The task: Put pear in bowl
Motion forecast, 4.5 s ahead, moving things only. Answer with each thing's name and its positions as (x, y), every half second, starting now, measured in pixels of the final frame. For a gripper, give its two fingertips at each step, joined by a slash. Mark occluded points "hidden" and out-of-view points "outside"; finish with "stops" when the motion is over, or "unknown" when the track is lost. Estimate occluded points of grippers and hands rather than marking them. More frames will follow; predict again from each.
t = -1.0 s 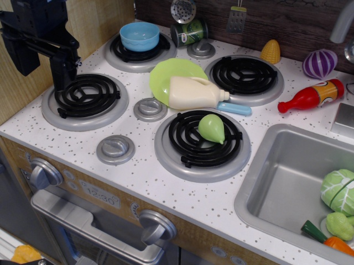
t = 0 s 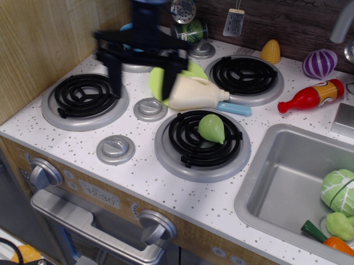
green toy pear: (211, 129) (211, 129) (211, 129) (210, 130) (207, 131) (194, 117) (155, 61) (139, 33) (134, 27) (137, 25)
black robot gripper: (117, 97)/(165, 99) (168, 111)/(210, 110) (191, 123)/(229, 120) (187, 133)/(222, 127) (186, 138)/(223, 135) (179, 125)/(208, 124) (141, 68)/(168, 72) (126, 39)/(150, 45) (126, 31)/(145, 39) (128, 29)/(147, 37)

